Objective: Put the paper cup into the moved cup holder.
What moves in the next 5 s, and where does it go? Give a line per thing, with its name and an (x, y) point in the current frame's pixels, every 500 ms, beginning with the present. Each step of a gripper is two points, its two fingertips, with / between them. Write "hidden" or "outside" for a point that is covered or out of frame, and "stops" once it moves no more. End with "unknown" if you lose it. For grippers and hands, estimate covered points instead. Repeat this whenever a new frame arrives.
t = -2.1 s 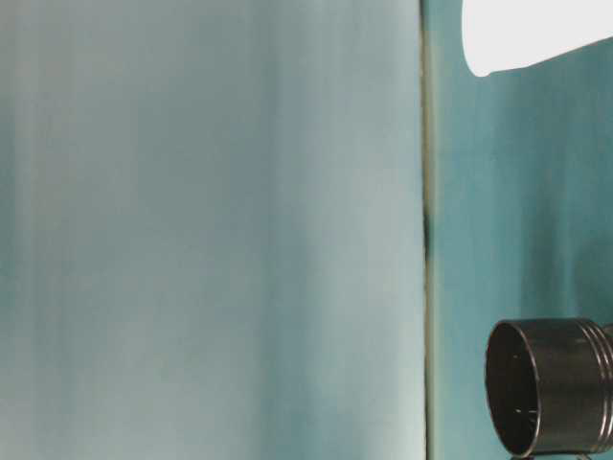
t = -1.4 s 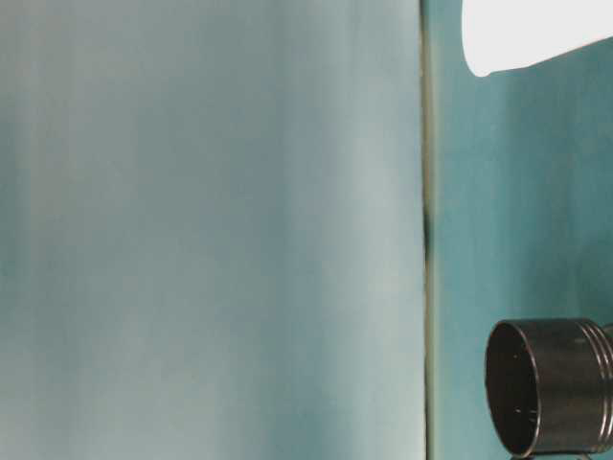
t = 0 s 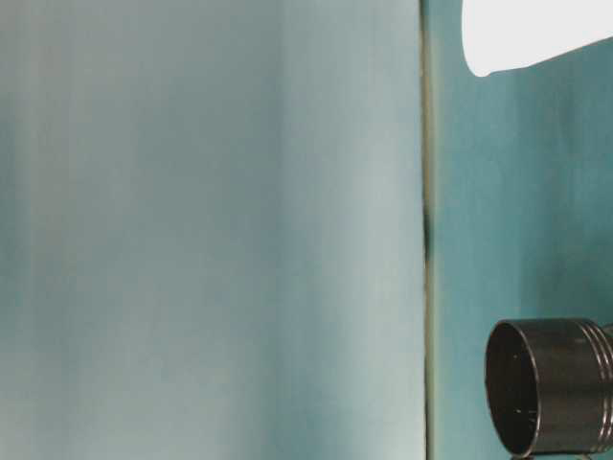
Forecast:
black metal cup holder: (559, 388) (559, 388) (559, 388) (559, 388) (559, 388) (547, 373) (526, 348) (506, 323) (510, 250) (539, 216) (559, 195)
left gripper: outside outside outside outside (538, 447)/(552, 456) (526, 433)/(538, 442) (505, 411)/(516, 420) (484, 388)/(494, 397) (492, 319)/(503, 327) (526, 283)/(537, 291) (549, 265)/(564, 273)

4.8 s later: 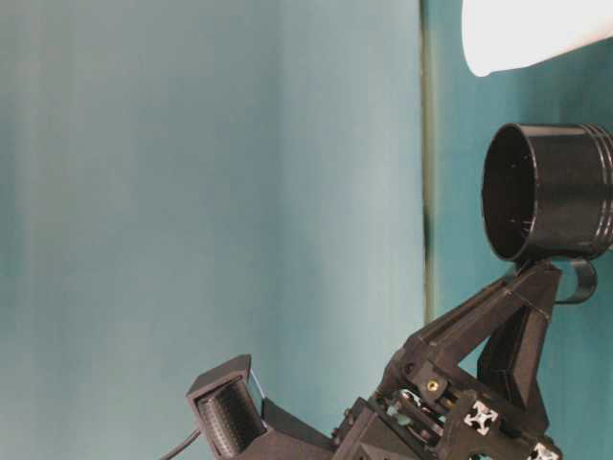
left gripper: (546, 262)/(557, 269) (555, 271)/(574, 278) (560, 279)/(590, 285) (556, 283)/(604, 285) (525, 336)/(574, 350) (449, 405)/(484, 433) (434, 422)/(464, 451) (436, 424)/(462, 450) (440, 432)/(450, 442) stops
right gripper: outside outside outside outside outside outside outside outside (456, 0)/(448, 0) (511, 3)/(500, 0) (510, 10)/(504, 8)

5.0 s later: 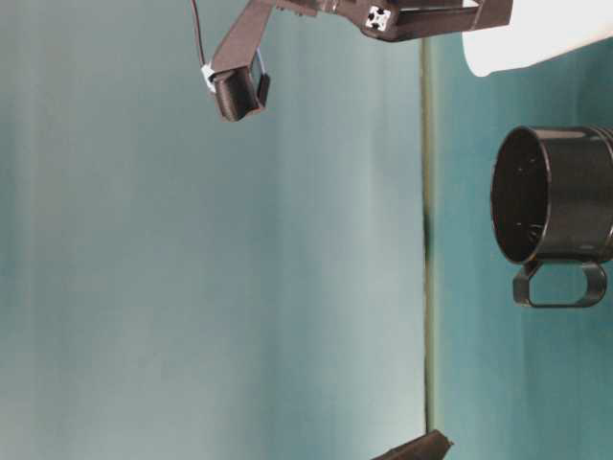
white paper cup: (538, 8) (529, 5) (506, 36) (462, 124) (448, 194) (475, 195) (507, 196) (511, 196) stops
right gripper: (511, 11)/(504, 8) (505, 4)/(498, 3) (480, 30)/(474, 30) (426, 108)/(421, 107) (408, 172)/(402, 170) (441, 175)/(435, 173) (484, 178)/(479, 176) (489, 177)/(483, 175) (479, 178)/(472, 167) (468, 178)/(461, 158) (446, 161)/(441, 138)

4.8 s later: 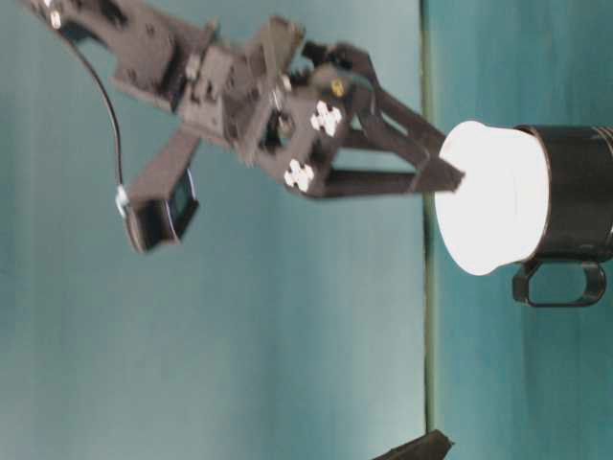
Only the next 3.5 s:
right gripper: (462, 178)/(454, 153) (422, 135)/(421, 113) (381, 91)/(387, 73) (342, 48)/(354, 33) (338, 44)/(352, 25) stops

